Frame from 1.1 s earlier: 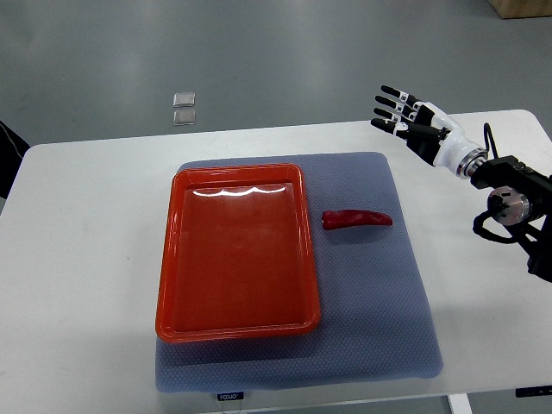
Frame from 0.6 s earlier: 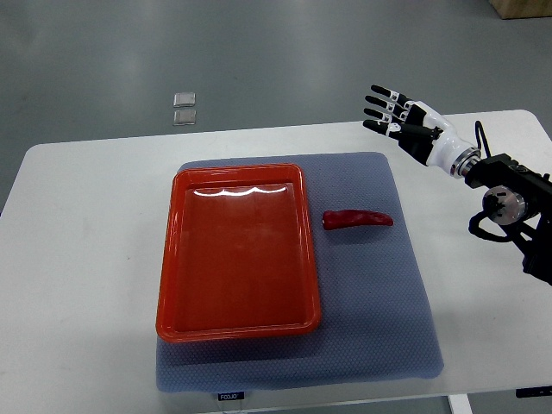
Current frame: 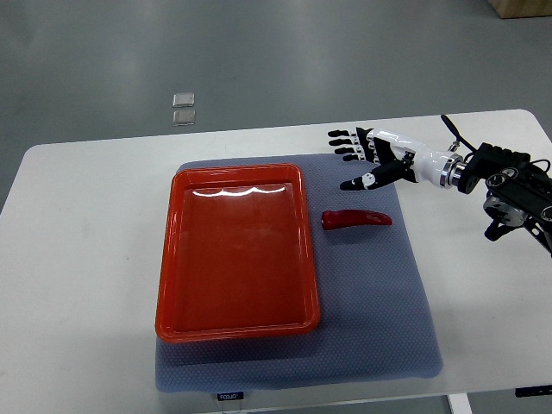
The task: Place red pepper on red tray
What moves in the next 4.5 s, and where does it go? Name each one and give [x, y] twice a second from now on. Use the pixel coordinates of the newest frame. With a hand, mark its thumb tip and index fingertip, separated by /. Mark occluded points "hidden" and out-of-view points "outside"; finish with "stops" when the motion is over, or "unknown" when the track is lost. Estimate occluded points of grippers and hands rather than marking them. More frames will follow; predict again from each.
red pepper: [355, 219] [356, 216] [355, 216] [353, 214] [338, 185] [298, 201] [253, 231] [244, 254] stops
white and black robot hand: [341, 186]/[329, 134] [365, 224]/[333, 177] [364, 227]/[336, 192] [361, 220]/[341, 202] [347, 190]/[327, 174] [308, 206]/[284, 191] [264, 233]/[236, 222] [254, 226]/[213, 185] [293, 159]/[280, 109] [327, 137]/[334, 106]

